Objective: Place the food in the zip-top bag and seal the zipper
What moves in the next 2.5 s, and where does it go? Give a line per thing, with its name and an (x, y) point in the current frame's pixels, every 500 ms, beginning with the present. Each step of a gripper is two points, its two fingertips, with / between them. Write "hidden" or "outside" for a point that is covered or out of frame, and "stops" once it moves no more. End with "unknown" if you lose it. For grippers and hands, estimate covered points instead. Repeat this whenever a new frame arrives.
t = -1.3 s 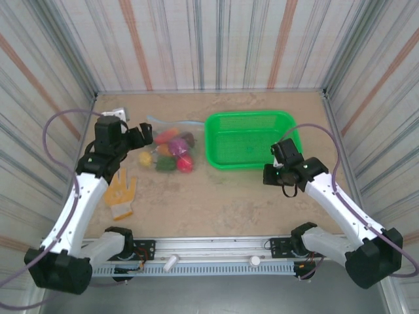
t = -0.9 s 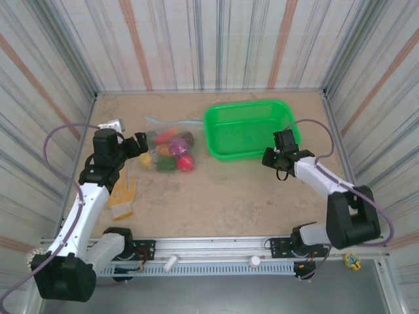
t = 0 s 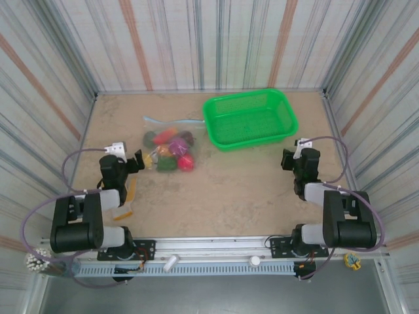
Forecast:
robot's left gripper: (119, 154)/(140, 151) (128, 143)/(150, 143) stops
robot's right gripper: (284, 150)/(297, 151) (278, 142)/(300, 144) stops

